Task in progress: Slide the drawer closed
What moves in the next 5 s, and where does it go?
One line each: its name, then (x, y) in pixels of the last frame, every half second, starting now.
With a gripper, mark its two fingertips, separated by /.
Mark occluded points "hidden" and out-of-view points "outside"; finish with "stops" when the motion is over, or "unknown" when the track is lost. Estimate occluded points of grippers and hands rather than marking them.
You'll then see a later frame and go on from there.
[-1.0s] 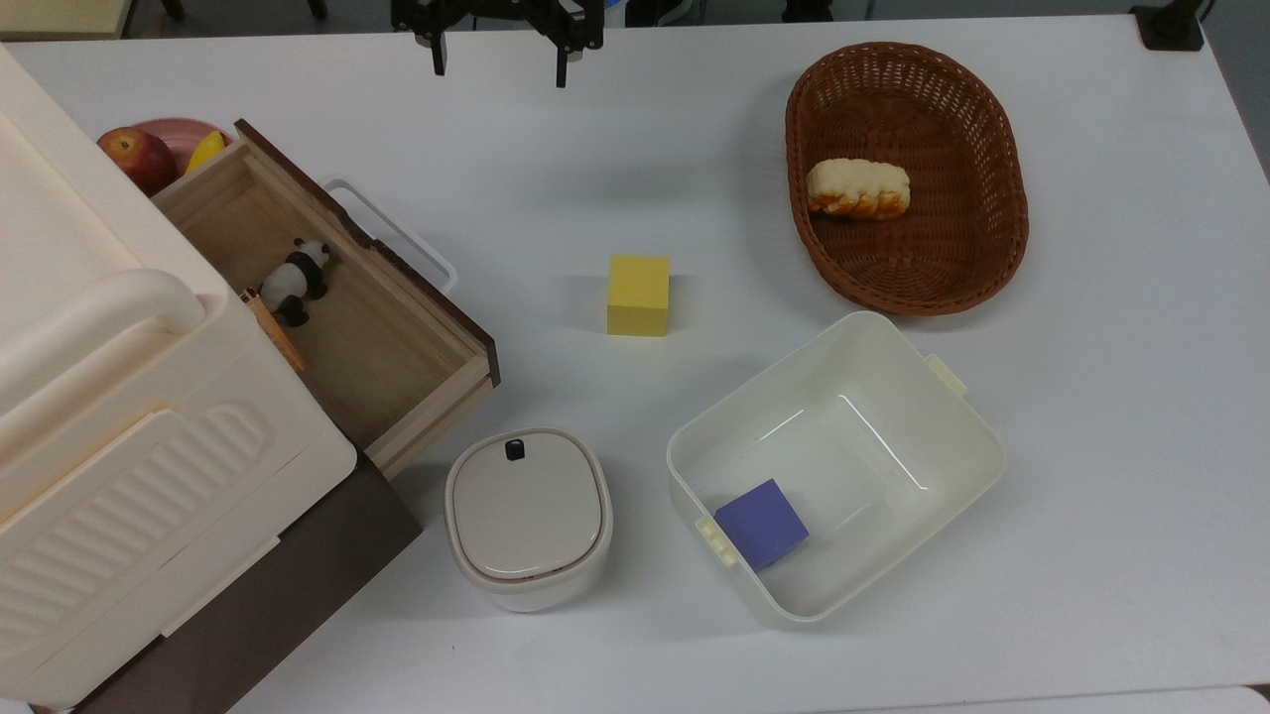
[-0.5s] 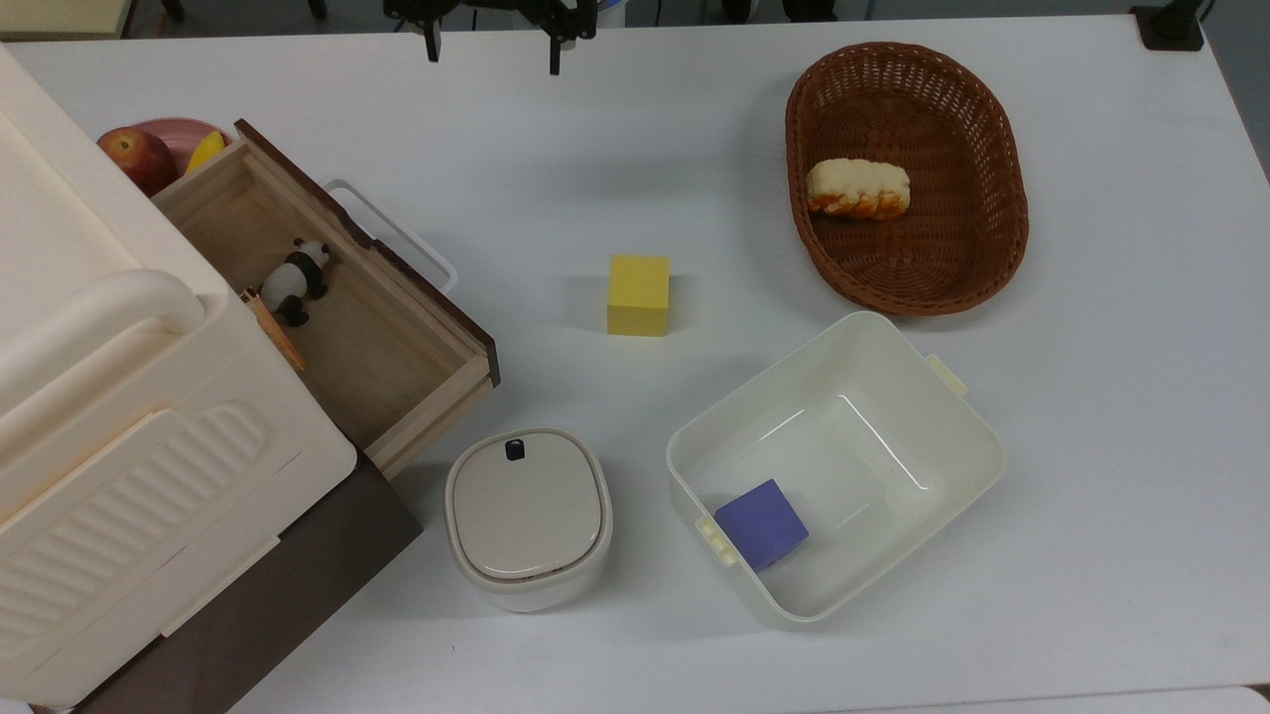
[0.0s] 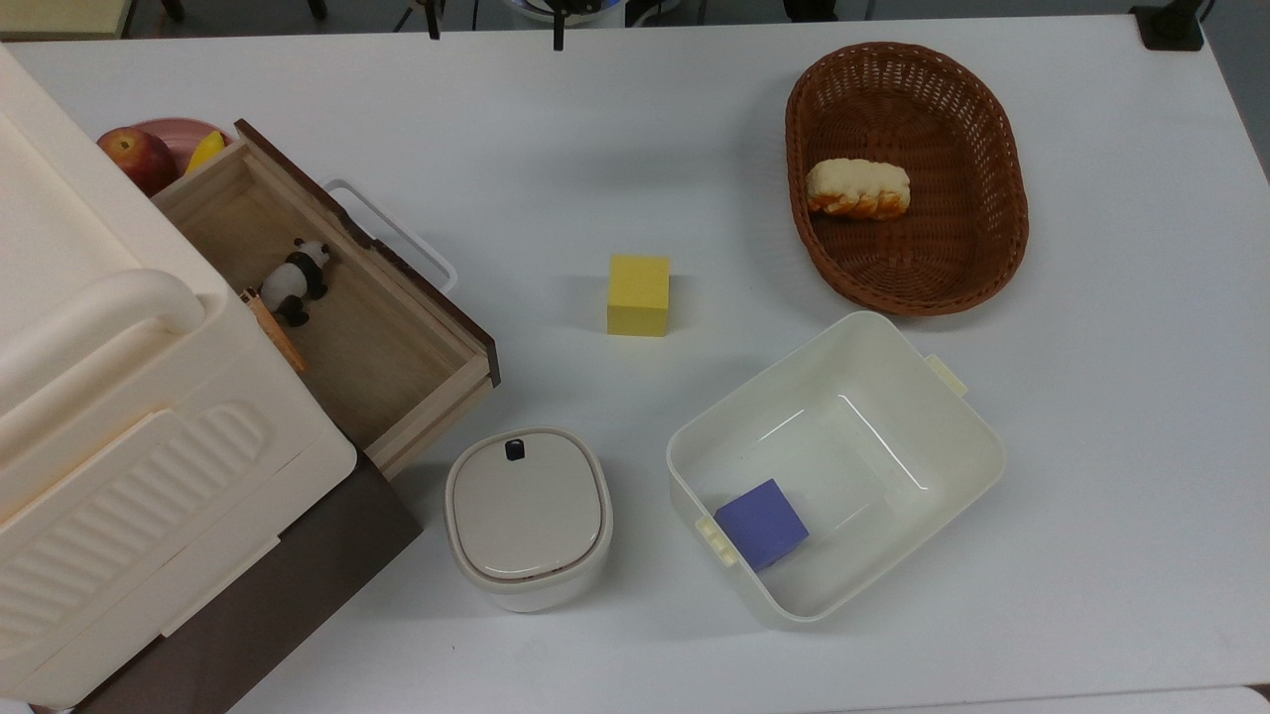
wooden drawer with white handle: (302, 305) (302, 305) (302, 305) (302, 305) (302, 305) (292, 314) (263, 339) (226, 370) (203, 389) (191, 399) (185, 404)
toy panda: (296, 282) (296, 282) (296, 282) (296, 282) (296, 282) (287, 288) (259, 311) hidden hidden hidden hidden
gripper: (442, 31)/(555, 41) (482, 65)/(522, 67) (522, 169)/(523, 169) (507, 211)/(507, 211) (487, 250)/(487, 250) (443, 267)/(444, 268) (403, 282)/(403, 282) (365, 304)/(366, 304) (343, 323)/(343, 324) (331, 330)/(331, 330) (321, 335)/(321, 335)

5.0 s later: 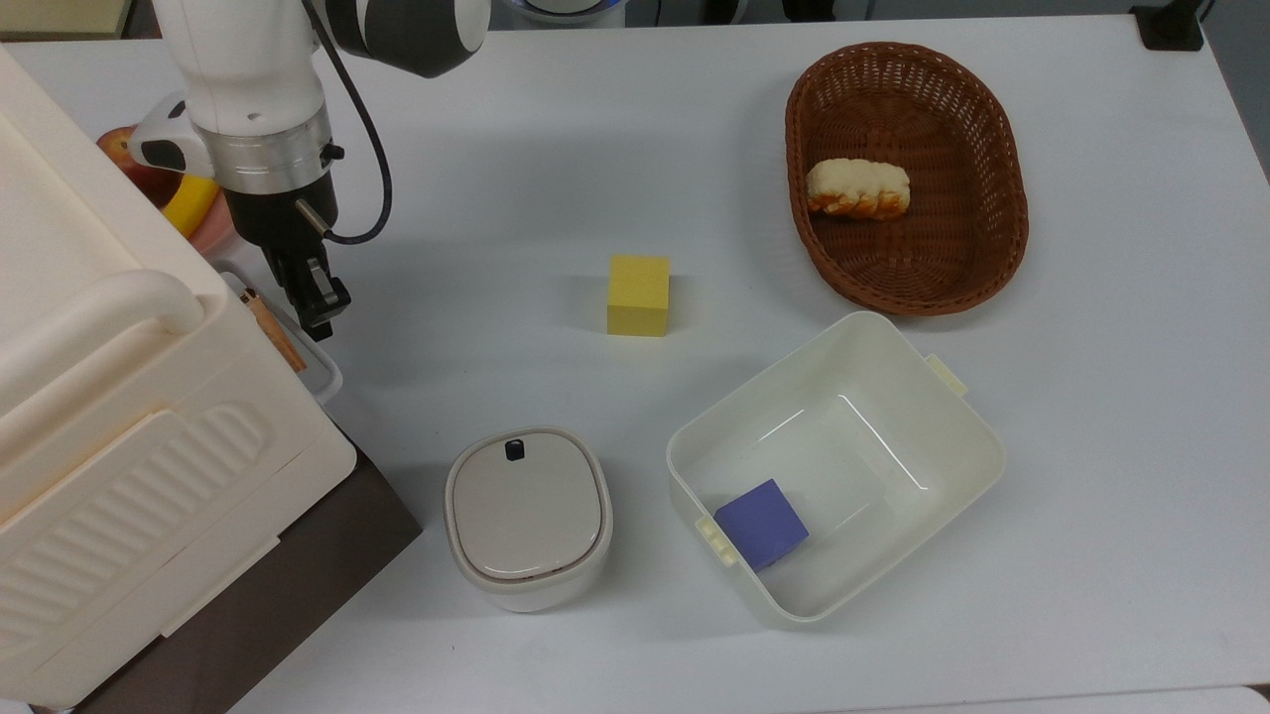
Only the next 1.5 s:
gripper: (321, 335)/(321, 335) (400, 353)/(400, 353) (535, 253)/(546, 257) (518, 102)/(623, 106)

